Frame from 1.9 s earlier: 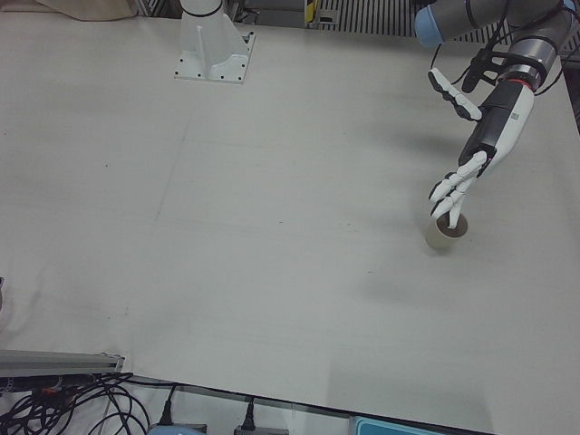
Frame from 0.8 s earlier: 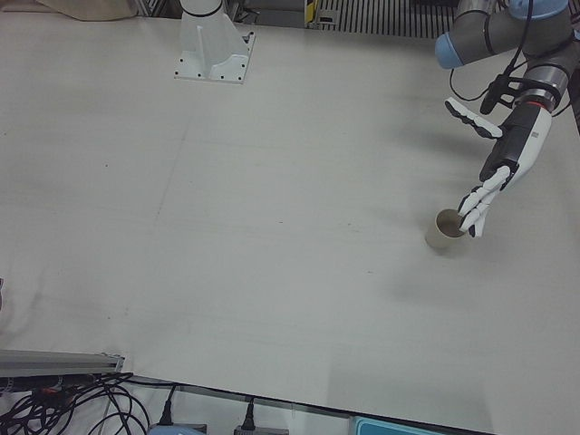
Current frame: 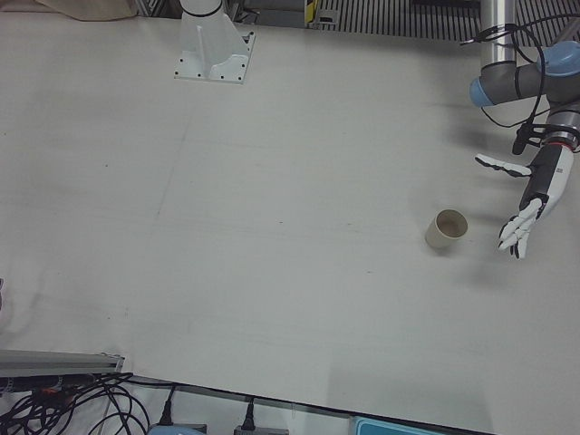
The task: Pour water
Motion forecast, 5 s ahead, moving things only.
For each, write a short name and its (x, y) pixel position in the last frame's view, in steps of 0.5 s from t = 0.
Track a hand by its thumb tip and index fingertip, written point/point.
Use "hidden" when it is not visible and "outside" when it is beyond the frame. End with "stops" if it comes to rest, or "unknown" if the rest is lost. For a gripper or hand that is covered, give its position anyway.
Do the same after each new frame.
beige cup: (446, 228) (446, 228) (446, 228) (446, 228) (447, 228) (448, 228) (440, 226) (424, 223) (408, 220) (399, 217) (395, 214)
right robot hand: (477, 158)/(500, 240) (462, 175)/(484, 257) (449, 191)/(468, 270) (442, 199)/(458, 270) (438, 203)/(450, 260) (435, 204)/(442, 243) (425, 204)/(429, 234) (408, 204)/(412, 231) (390, 203)/(395, 228) (381, 201)/(385, 225) (376, 198)/(382, 222)

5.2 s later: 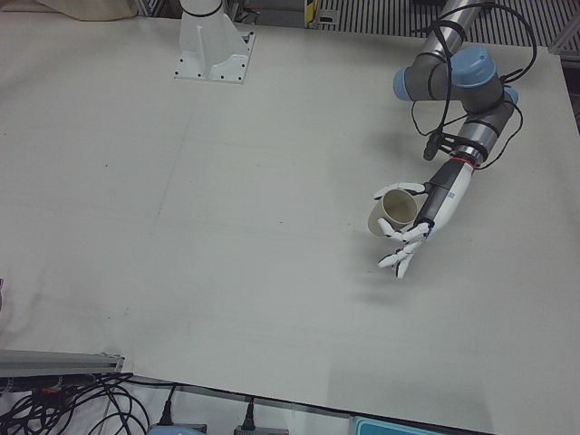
beige cup: (393, 213) (396, 213) (398, 212) (380, 209) (308, 198) (237, 188) (174, 177) (130, 165) (97, 155) (99, 152) (170, 167)
white cup: hidden hidden hidden hidden hidden hidden hidden hidden (16, 116) (22, 131) hidden
right robot hand: (374, 197)/(380, 220) (377, 196)/(382, 220) (379, 196)/(385, 220) (362, 193)/(367, 216) (296, 183)/(293, 206) (229, 173)/(218, 195) (170, 163)/(154, 183) (127, 153)/(109, 170) (94, 144)/(75, 159) (97, 140)/(77, 155) (164, 153)/(148, 172)
left robot hand: outside outside outside outside outside outside outside outside (23, 107)/(35, 153) (27, 122)/(39, 169) outside

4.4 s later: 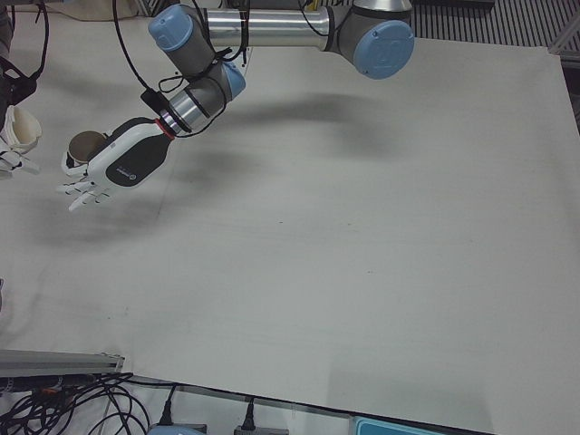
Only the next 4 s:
beige cup: (90, 150) (160, 165) (231, 180) (297, 195) (363, 211) (430, 227) (435, 228) (440, 230) (442, 231)
right robot hand: (88, 139)/(67, 153) (155, 151)/(138, 170) (223, 164)/(209, 187) (285, 181)/(277, 203) (348, 198)/(345, 218) (411, 215)/(413, 234) (416, 210)/(419, 236) (421, 205)/(425, 238) (424, 202)/(428, 239)

